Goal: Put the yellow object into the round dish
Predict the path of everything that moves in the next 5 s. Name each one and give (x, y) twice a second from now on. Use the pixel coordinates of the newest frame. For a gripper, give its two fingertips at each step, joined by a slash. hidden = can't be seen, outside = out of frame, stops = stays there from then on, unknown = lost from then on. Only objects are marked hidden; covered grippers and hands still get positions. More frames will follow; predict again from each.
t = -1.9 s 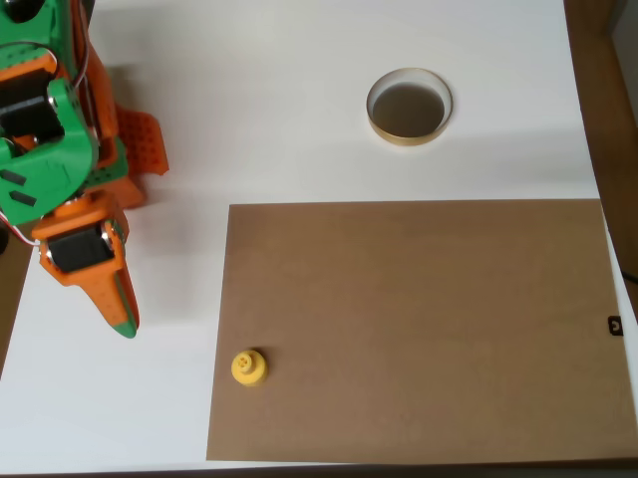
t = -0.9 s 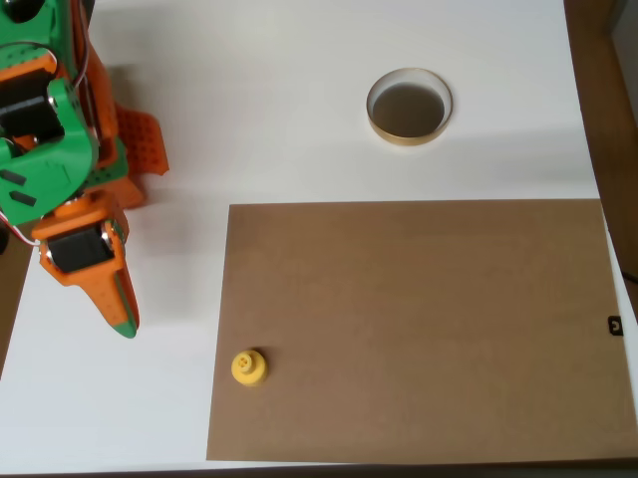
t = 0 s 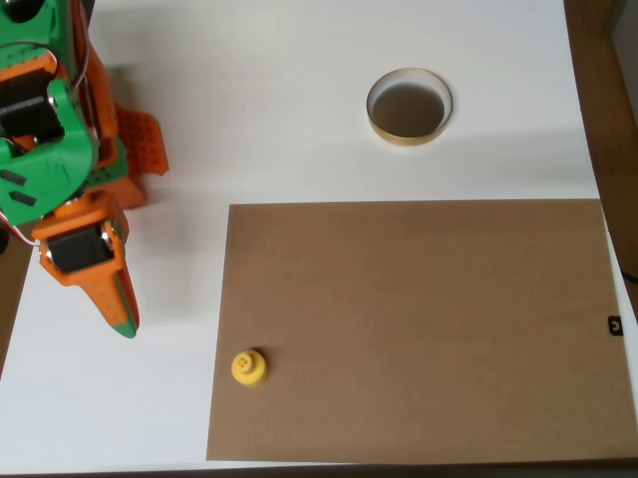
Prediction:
gripper: (134, 335)/(134, 335) (134, 335)/(134, 335) (134, 335)/(134, 336) (134, 335)/(134, 335) (135, 335)/(135, 335) (135, 336)/(134, 341) (142, 339)/(139, 355) (172, 329)/(186, 352) (198, 324)/(232, 364) (212, 328)/(253, 378) (227, 333)/(269, 379)

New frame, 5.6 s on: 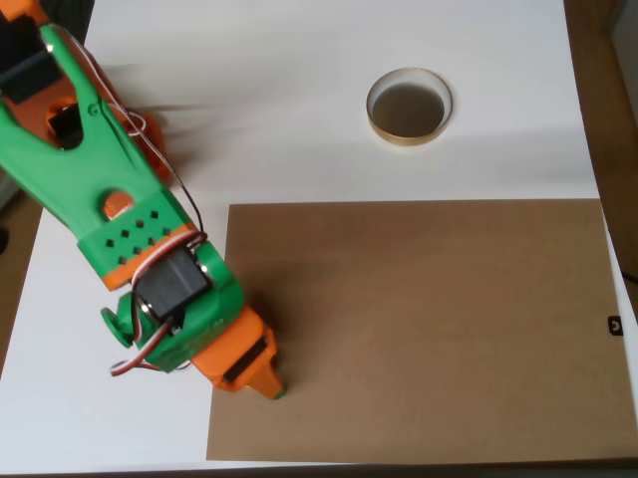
yellow stepped cylinder: hidden hidden hidden hidden hidden (322, 193) (338, 171) (364, 134) (390, 98) (410, 83) (407, 97)
gripper: (235, 351)/(271, 389) (233, 357)/(247, 374) (232, 360)/(246, 375) (255, 327)/(272, 338) (275, 281)/(295, 287) (306, 218)/(327, 218) (325, 171)/(346, 168) (353, 123)/(372, 117) (381, 112)/(399, 105) (398, 98)/(416, 92) (396, 94)/(419, 86)

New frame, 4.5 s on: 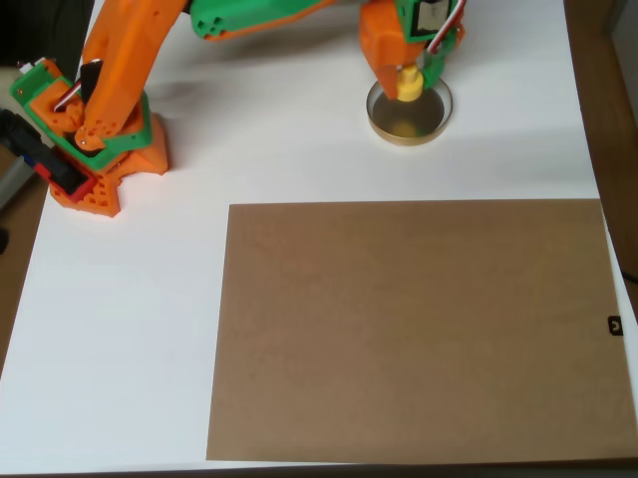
yellow stepped cylinder: (410, 83) (407, 97) (406, 106) stops
gripper: (398, 98)/(416, 92) (396, 94)/(419, 86) (387, 102)/(423, 89) (339, 133)/(390, 112) (293, 191)/(355, 179) (236, 281)/(287, 296) (193, 332)/(218, 366) (164, 329)/(175, 359) (167, 320)/(174, 341) (166, 322)/(171, 336) (164, 321)/(164, 322)

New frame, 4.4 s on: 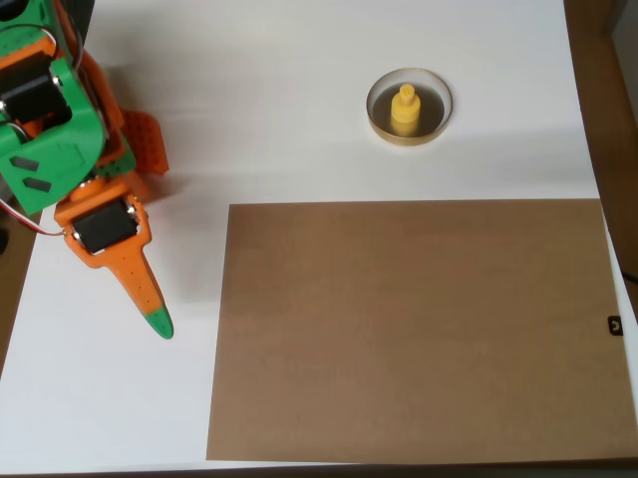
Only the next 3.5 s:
gripper: (165, 322)/(170, 339) (167, 320)/(168, 324) (160, 324)/(160, 326) (149, 328)/(148, 330) stops

